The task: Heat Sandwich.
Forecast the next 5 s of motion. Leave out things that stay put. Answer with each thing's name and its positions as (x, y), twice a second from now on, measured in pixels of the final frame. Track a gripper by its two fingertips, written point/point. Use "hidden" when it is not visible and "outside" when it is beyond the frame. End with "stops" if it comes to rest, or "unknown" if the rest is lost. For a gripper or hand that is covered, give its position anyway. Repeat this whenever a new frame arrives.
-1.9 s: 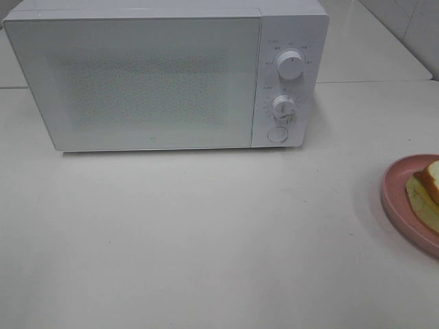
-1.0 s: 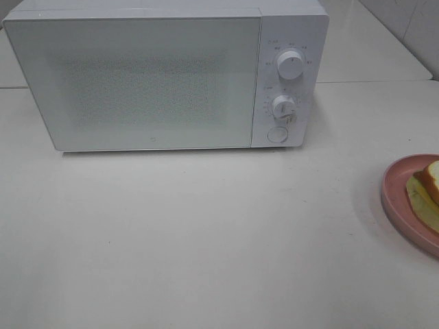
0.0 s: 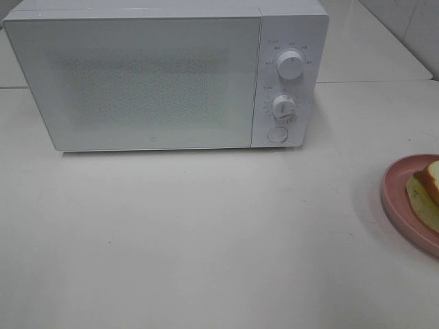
black robot gripper: outside (434, 84)/(432, 95) (399, 90)/(397, 101) (344, 99)/(342, 110) (312, 120)/(309, 128) (304, 130)/(300, 136) (306, 133)/(303, 138) (316, 136)/(316, 142) (311, 155)/(311, 162) (299, 170)/(299, 177) (285, 156)/(285, 162)

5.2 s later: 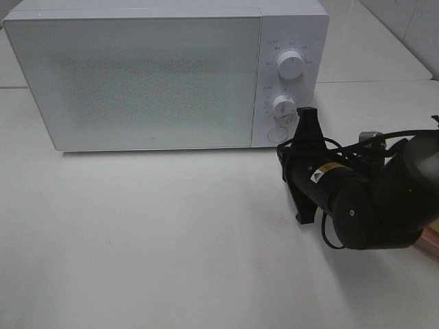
white microwave door: (142, 84) (142, 84) (142, 84) (141, 87) (140, 92) (138, 97) (115, 118) (86, 143) (63, 163) stops
black robot gripper: (281, 147)/(281, 154) (276, 136)/(276, 141) (279, 132)/(279, 138) (279, 131)/(279, 136) (278, 131)/(278, 136) (276, 130)/(276, 136) (276, 130)/(276, 136) (276, 130)/(276, 136) (276, 133)/(277, 138) (279, 146)/(281, 151) (283, 159)/(285, 164)

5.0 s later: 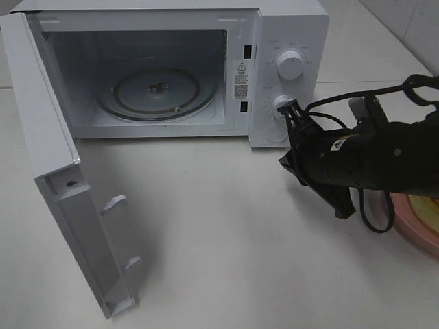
black robot gripper: (283, 159)/(285, 164) (299, 165)/(305, 178) (316, 170)/(325, 193) (338, 178)/(345, 207) (383, 195)/(368, 218) (412, 208)/(372, 229) (423, 217)/(366, 238) (412, 223)/(367, 241) (400, 223)/(389, 232) (404, 219)/(397, 228) (405, 219)/(399, 227)

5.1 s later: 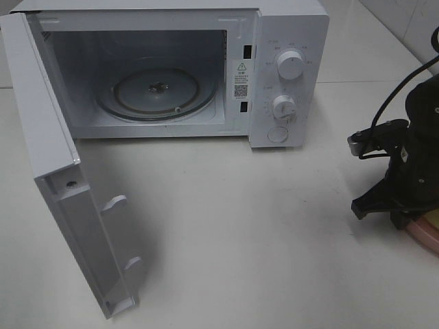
pink plate with sandwich: (438, 201) (438, 199) (438, 197) (388, 190) (338, 183) (300, 179) (270, 173) (253, 164) (233, 155) (206, 146) (181, 130)
black robot gripper: (405, 219)/(399, 228) (409, 222)/(402, 231) (413, 225)/(405, 234) (381, 219)/(377, 229) (350, 212)/(350, 225) (326, 210)/(328, 223) (308, 203)/(311, 217) (302, 191)/(306, 204) (287, 179)/(291, 191) (259, 166)/(264, 178) (229, 145)/(233, 157)

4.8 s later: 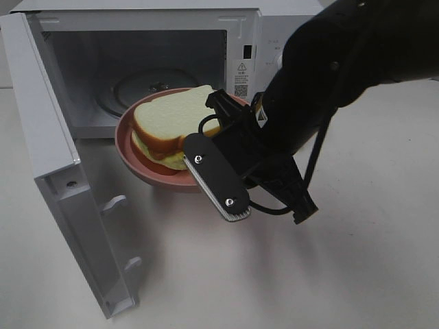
pink plate with sandwich: (187, 138) (171, 119) (149, 104) (137, 96) (139, 91) (151, 82) (154, 81) (155, 93) stops
black robot gripper: (238, 155)/(243, 167) (215, 130)/(219, 142) (187, 117)/(190, 127) (173, 108)/(176, 119) (164, 106)/(166, 117) (167, 101)/(169, 111) (167, 100)/(169, 110) (168, 107)/(169, 120) (169, 89)/(169, 129) (169, 89)/(169, 129) (175, 86)/(176, 138)

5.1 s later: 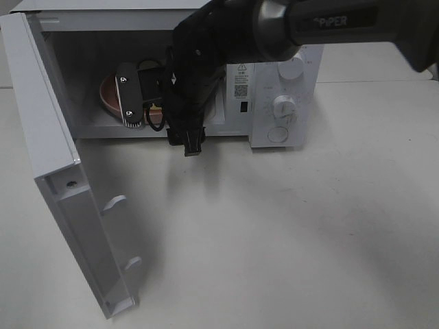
black robot gripper: (177, 86)/(178, 140) (192, 99)/(195, 167) (229, 117)/(221, 188) (289, 134)/(259, 201) (366, 159)/(324, 221) (422, 194)/(390, 226) outside outside outside outside outside

